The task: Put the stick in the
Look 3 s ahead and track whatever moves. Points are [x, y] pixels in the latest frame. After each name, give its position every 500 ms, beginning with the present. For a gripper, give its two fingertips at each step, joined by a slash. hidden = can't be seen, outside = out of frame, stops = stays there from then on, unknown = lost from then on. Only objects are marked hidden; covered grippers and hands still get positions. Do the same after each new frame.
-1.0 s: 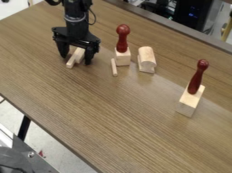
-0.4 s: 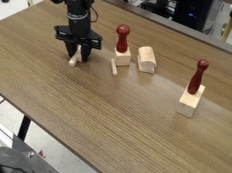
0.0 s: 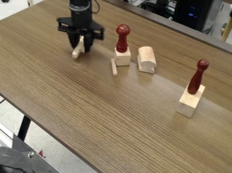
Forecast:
stepped light wooden block: [79, 47] [89, 27] [98, 7] [121, 31] [139, 58] [142, 83] [143, 94]
black robot gripper: [75, 48]/[87, 52] [84, 27]/[97, 31] [93, 6]/[108, 9] [116, 31]/[131, 35] [133, 59]/[147, 66] [136, 83]/[150, 91] [135, 95]/[150, 102]

